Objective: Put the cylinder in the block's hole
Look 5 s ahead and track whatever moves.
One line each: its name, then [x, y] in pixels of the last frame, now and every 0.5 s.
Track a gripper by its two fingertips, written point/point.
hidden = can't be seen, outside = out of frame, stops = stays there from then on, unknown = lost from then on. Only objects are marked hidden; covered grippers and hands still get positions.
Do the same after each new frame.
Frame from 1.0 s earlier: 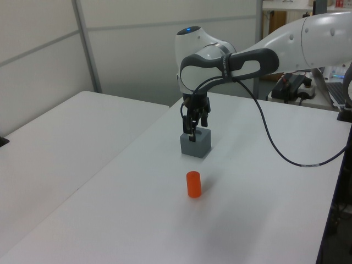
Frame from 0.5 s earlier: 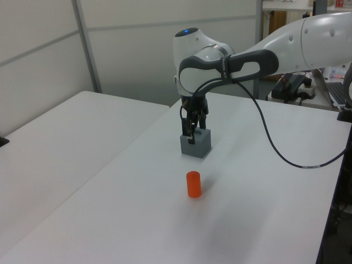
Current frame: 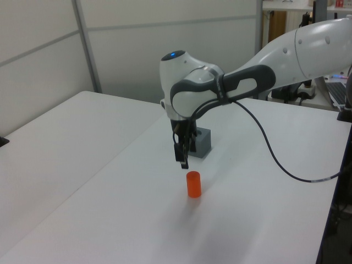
orange cylinder: [194, 184] [194, 184] [192, 181] [185, 166] [184, 137] [186, 124] [196, 120] [198, 125] [198, 126] stops
gripper: [193, 151]/[185, 167] [196, 167]/[191, 185] [197, 173]/[194, 184] [191, 165]/[188, 175] [189, 128]/[183, 135] [193, 119]/[185, 125] [203, 114]/[195, 120] [205, 119]/[197, 125] [207, 118]/[197, 127] [203, 108]/[190, 120] [191, 119]/[177, 131]

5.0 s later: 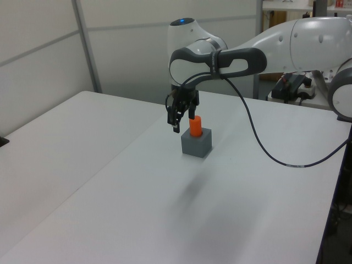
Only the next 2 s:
gripper: [191, 119]/[177, 132] [189, 123]/[176, 136] [189, 124]/[176, 137] stops

